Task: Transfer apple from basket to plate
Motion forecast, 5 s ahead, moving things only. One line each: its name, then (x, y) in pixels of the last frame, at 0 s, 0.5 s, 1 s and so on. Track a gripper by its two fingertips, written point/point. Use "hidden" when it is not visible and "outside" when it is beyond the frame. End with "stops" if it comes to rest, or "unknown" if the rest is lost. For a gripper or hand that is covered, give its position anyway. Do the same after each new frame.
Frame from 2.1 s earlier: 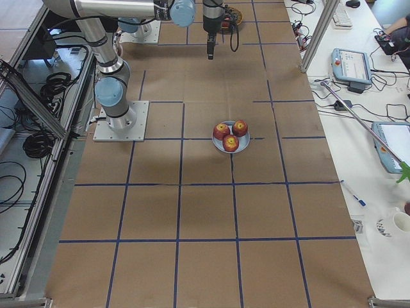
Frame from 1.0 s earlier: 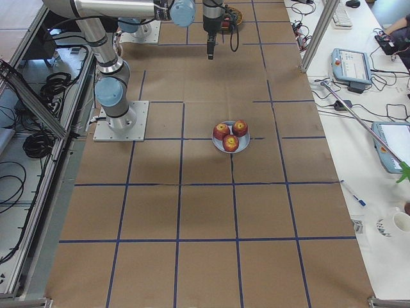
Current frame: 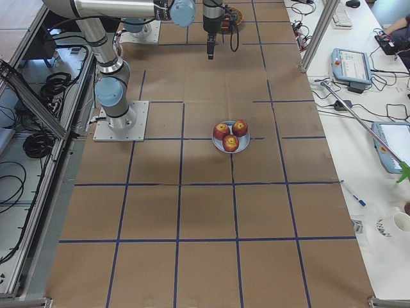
red-yellow apple: hidden hidden hidden hidden hidden hidden hidden hidden hidden (234, 28) (234, 40)
robot's left gripper: outside outside/(219, 1) (226, 4)/(221, 11) (232, 10)/(226, 18) (229, 15)/(223, 22) (228, 17)/(222, 23) (228, 19)/(222, 26) (227, 21)/(222, 27) (230, 18)/(227, 23) (234, 22)/(232, 27) (234, 43)/(233, 49)

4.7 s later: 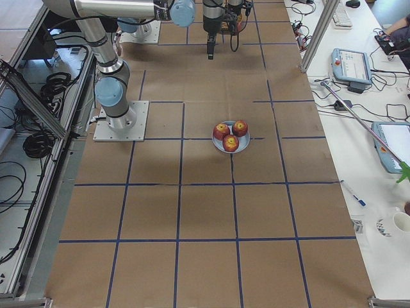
red-yellow apple: (234, 28) (233, 48) (231, 60) (229, 64) (227, 67) stops
robot's left gripper: (234, 30)/(233, 35) (233, 52)/(232, 58) (229, 62)/(228, 68) (227, 66)/(225, 72) (227, 64)/(225, 74) (230, 53)/(228, 64) (227, 18)/(225, 27) outside/(213, 2) outside stops
robot's right gripper: (213, 47)/(210, 59) (213, 47)/(210, 59) (212, 47)/(210, 59) (212, 47)/(210, 59) (212, 47)/(210, 59) (212, 47)/(210, 59) (214, 46)/(212, 58) (218, 44)/(217, 56) (225, 40)/(223, 51) (229, 44)/(228, 55) (229, 54)/(228, 65)

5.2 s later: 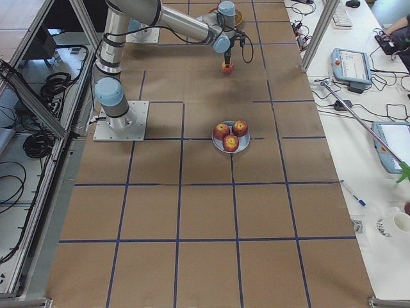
red-yellow apple: (227, 67) (228, 67) (228, 66) (228, 66) (232, 56) (233, 67) (230, 95) (229, 113) (227, 122) (228, 125) (230, 126)
robot's right gripper: (228, 57)/(227, 67) (228, 62)/(227, 72) (230, 64)/(230, 74) (232, 66)/(232, 72) (236, 55)/(236, 61) (238, 61)/(239, 68) (233, 91)/(234, 100) (230, 117)/(233, 127) (228, 122)/(230, 132) (232, 124)/(234, 134) (234, 125)/(237, 135)

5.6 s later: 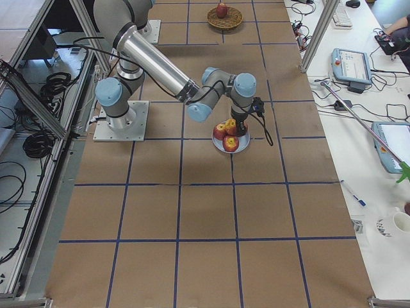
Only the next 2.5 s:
robot's right gripper: (235, 120)/(239, 134) (239, 105)/(245, 120) (230, 71)/(233, 86) (210, 48)/(211, 61) (207, 46)/(205, 59) (212, 42)/(212, 54)

